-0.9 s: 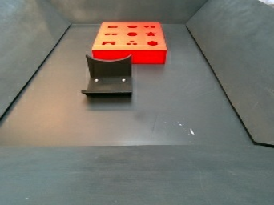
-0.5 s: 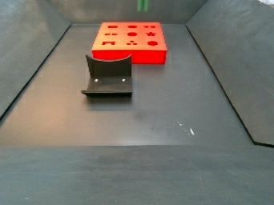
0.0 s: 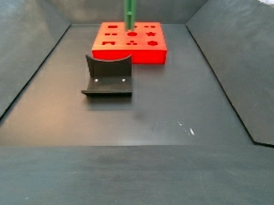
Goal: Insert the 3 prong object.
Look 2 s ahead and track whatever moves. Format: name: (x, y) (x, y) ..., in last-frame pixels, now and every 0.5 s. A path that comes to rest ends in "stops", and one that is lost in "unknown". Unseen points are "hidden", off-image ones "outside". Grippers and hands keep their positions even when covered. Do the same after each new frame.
green three-prong peg: (130, 14) (128, 17) (130, 19) stops

